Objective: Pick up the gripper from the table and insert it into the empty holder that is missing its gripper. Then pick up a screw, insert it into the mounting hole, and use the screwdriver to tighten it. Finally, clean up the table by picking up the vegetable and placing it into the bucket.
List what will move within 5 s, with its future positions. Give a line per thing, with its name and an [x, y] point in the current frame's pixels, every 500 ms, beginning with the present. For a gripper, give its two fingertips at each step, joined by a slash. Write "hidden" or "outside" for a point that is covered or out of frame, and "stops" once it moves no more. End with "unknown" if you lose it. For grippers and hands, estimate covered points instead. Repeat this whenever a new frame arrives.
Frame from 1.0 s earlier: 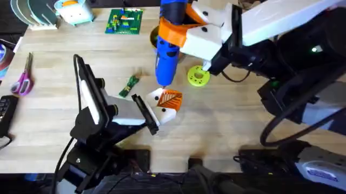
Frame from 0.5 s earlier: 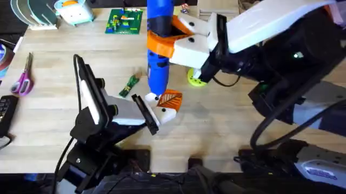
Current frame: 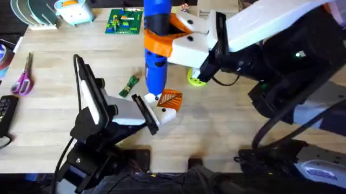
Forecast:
blue electric screwdriver: [157, 40] [155, 41] [155, 31] [155, 34] [155, 39] [155, 42] [155, 42] [185, 24] [225, 21] [255, 41] [246, 50]
left gripper: [181, 93]/[182, 95] [181, 93]/[182, 95] [180, 92]/[182, 94] [180, 92]/[182, 94] [180, 92]/[182, 94] [180, 92]/[182, 94] [180, 92]/[182, 94] [180, 92]/[182, 94] [180, 92]/[182, 94] [180, 92]/[182, 94] [176, 87]/[187, 100]
right gripper: [145, 34]/[153, 18] [143, 36]/[150, 20] [143, 26]/[152, 9] [143, 30]/[152, 11] [143, 36]/[151, 17] [143, 37]/[151, 20] [143, 36]/[151, 20] [174, 17]/[182, 7] [208, 16]/[218, 8] [234, 44]/[241, 32] [227, 58]/[234, 37]

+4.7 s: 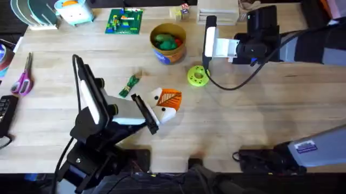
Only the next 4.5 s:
blue electric screwdriver: [251, 50] [243, 50] stops
green toy asparagus bundle: [129, 86] [129, 86] [129, 86] [129, 86] [129, 86] [129, 86] [129, 83] [130, 73] [143, 57] [159, 39]
left gripper: [180, 92]/[182, 94] [174, 83]/[190, 104] [152, 77]/[175, 95] [125, 72]/[155, 82] [110, 69]/[141, 75] [113, 74]/[139, 80] [119, 78]/[139, 83] [126, 72]/[134, 74] [142, 56]/[146, 59] [160, 37]/[163, 41]
right gripper: [236, 55]/[238, 43] [220, 59]/[231, 33] [214, 55]/[231, 28] [211, 48]/[233, 25] [209, 44]/[234, 23] [209, 44]/[234, 23] [210, 45]/[235, 23] [214, 47]/[239, 23] [215, 52]/[239, 25] [215, 57]/[237, 27]

